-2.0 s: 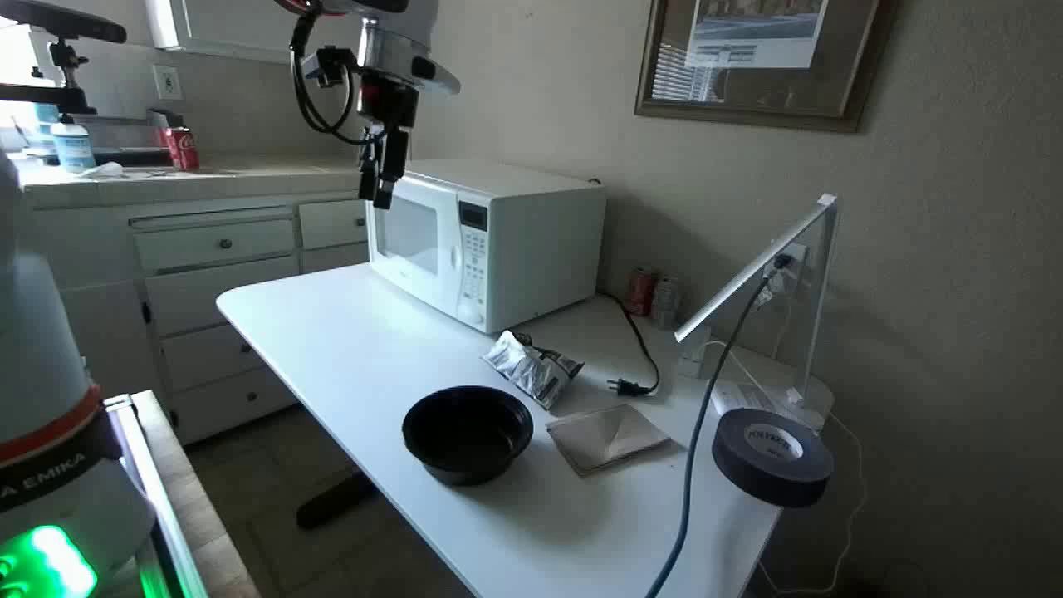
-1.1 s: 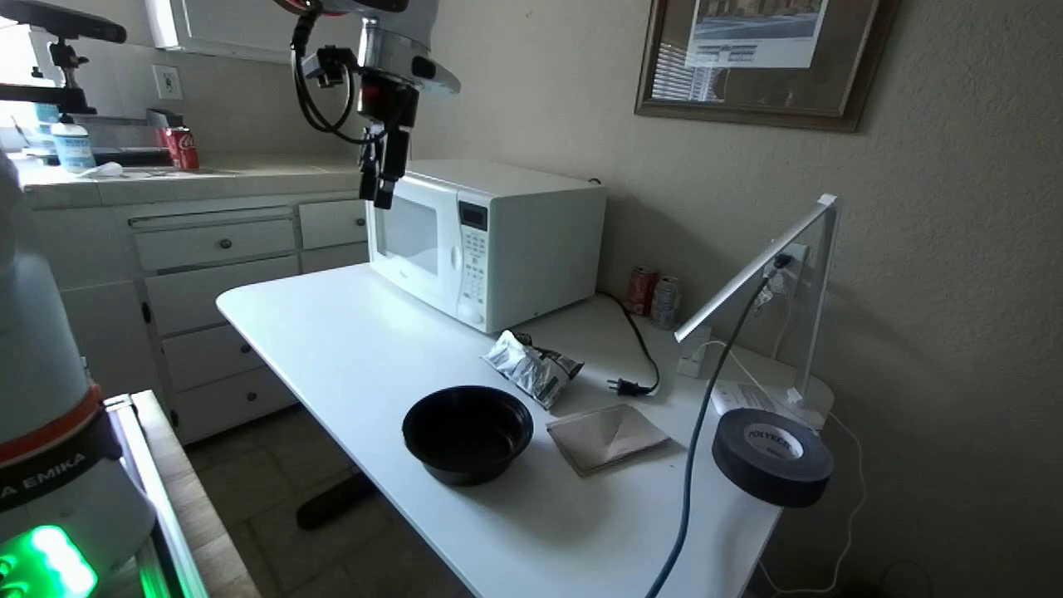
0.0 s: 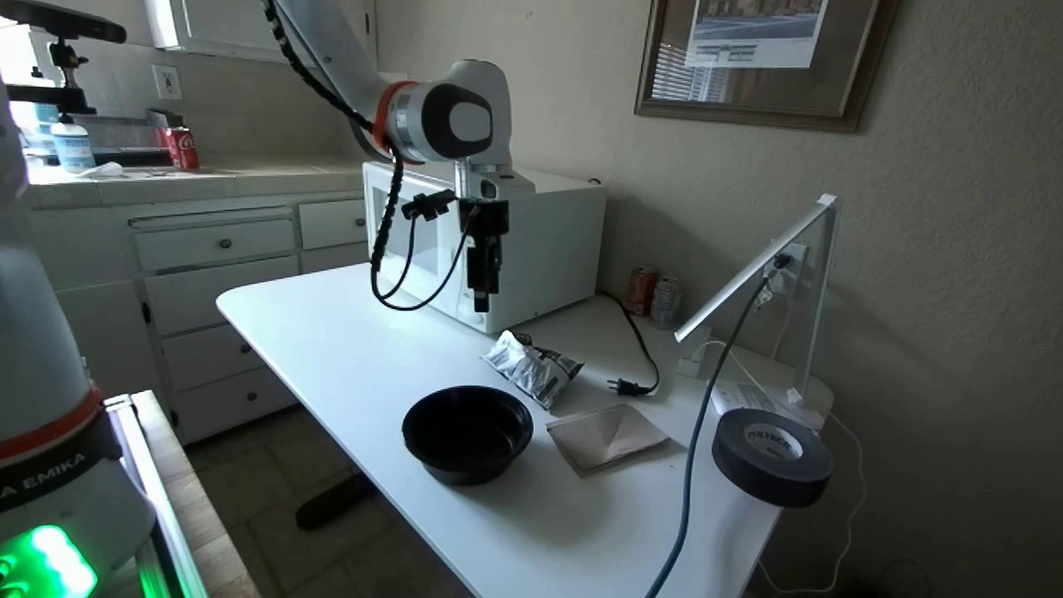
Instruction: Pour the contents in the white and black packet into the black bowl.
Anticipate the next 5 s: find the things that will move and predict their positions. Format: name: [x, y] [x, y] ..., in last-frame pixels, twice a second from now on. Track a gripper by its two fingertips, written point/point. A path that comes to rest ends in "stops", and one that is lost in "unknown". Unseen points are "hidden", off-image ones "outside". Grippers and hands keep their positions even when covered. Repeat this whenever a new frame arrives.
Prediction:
silver and black foil packet: [533, 369] [533, 369] [533, 369] [533, 369] [531, 370] [533, 364] [549, 342] [566, 321] [557, 324] [540, 331] [529, 343]
gripper: [484, 311]/[493, 294] [506, 340]/[517, 320] [509, 356]/[520, 334] [518, 362]/[529, 339] [523, 367]/[529, 351] [530, 355]/[531, 353] [547, 333]/[547, 333] [564, 307]/[564, 307] [554, 307]/[554, 307] [532, 315]/[532, 314] [522, 332]/[522, 331]

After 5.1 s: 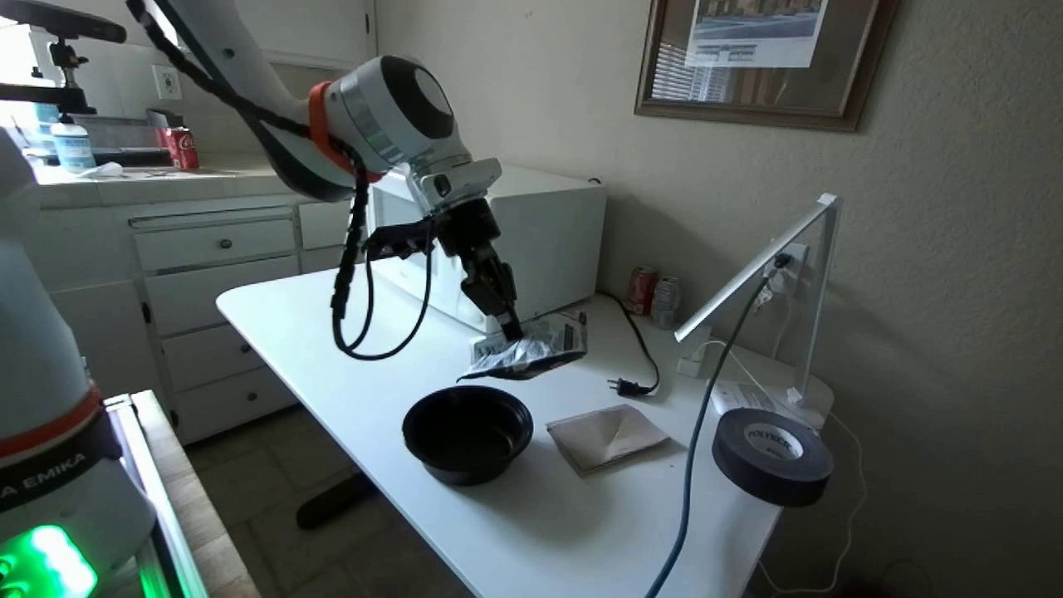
silver and black foil packet: [527, 347] [519, 361] [518, 357] [513, 345] [513, 338] [516, 342] [517, 341] [509, 350] [504, 347] [513, 344] [523, 354]
gripper: [519, 336]/[519, 336] [508, 351]/[508, 351] [507, 347]/[507, 347] [503, 327]/[503, 326] [498, 333]/[499, 333] [502, 334]/[502, 334] [505, 328]/[505, 328] [496, 340]/[496, 340] [494, 334]/[494, 334] [505, 332]/[505, 332] [515, 344]/[515, 344]

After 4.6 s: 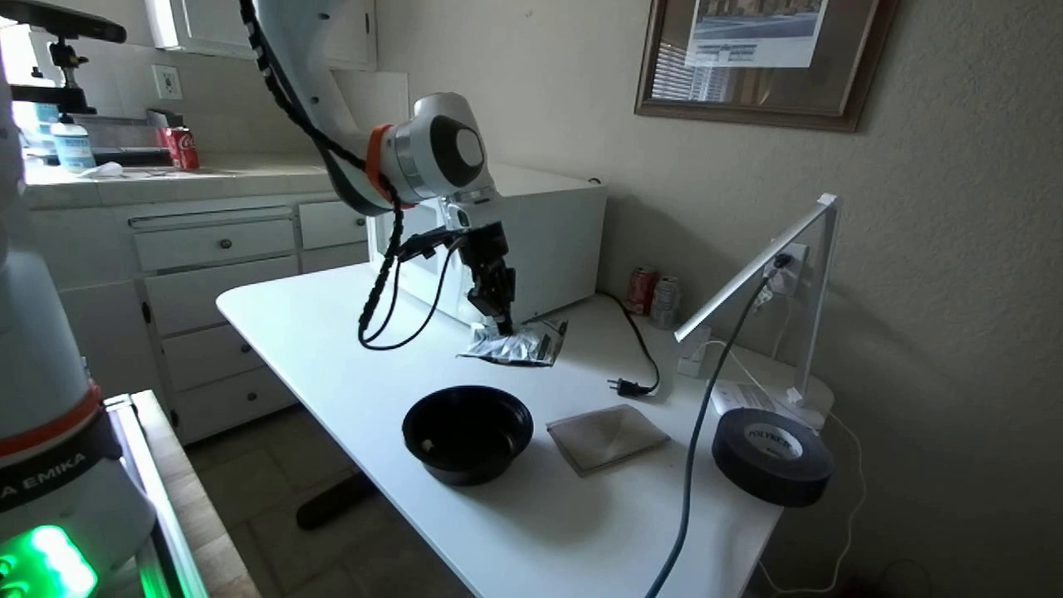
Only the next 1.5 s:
silver and black foil packet: [515, 344] [525, 356] [532, 370] [535, 384]
gripper: [508, 333]/[509, 332] [518, 346]/[518, 346] [524, 354]/[528, 348] [526, 334]/[541, 315]

